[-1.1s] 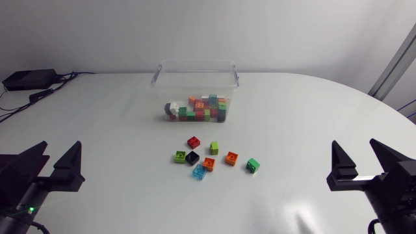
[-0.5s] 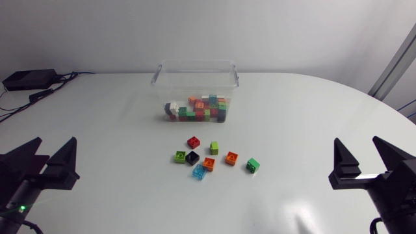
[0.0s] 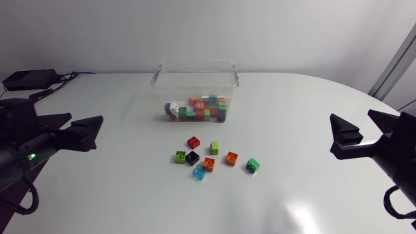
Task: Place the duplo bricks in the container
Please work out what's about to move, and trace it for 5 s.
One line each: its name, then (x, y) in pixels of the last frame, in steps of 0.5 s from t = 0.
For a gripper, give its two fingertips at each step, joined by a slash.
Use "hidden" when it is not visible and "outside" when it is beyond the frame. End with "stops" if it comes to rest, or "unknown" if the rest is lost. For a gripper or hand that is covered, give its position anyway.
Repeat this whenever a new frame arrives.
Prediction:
lime green duplo brick: (180, 157) (180, 157) (180, 157) (180, 157) (180, 157) (180, 157) (179, 150) (180, 109) (181, 68) (184, 103) (185, 103)
green duplo brick: (253, 165) (253, 165) (253, 165) (253, 165) (253, 165) (253, 165) (252, 162) (251, 148) (250, 135) (238, 100) (228, 76)
robot's left gripper: (73, 118)/(106, 122) (125, 136)/(150, 144) (148, 142)/(160, 162) (172, 154)/(172, 178) (181, 151)/(178, 171) (179, 159)/(177, 170) (174, 155)/(173, 162) (173, 125)/(173, 133) (178, 73)/(182, 80) (171, 66)/(183, 76) (153, 55)/(172, 71)
robot's right gripper: (325, 120)/(364, 116) (301, 135)/(333, 129) (286, 147)/(314, 140) (273, 172)/(293, 152) (264, 174)/(281, 155) (255, 175)/(269, 158) (248, 175)/(257, 164) (251, 171)/(255, 167) (246, 143)/(251, 138) (233, 108)/(238, 104) (223, 83)/(228, 80)

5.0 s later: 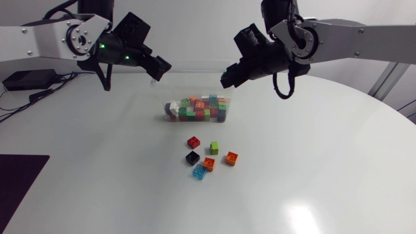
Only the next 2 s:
green duplo brick: (228, 76) (221, 90) (213, 101) (204, 101) (204, 101)
robot's left gripper: (153, 55)/(172, 71) (159, 94)/(175, 118) (178, 133)/(183, 162) (190, 151)/(184, 179) (196, 153)/(184, 176)
robot's right gripper: (223, 83)/(228, 80) (214, 71)/(219, 68) (211, 68)/(226, 61) (233, 92)/(251, 79) (241, 142)/(256, 123)

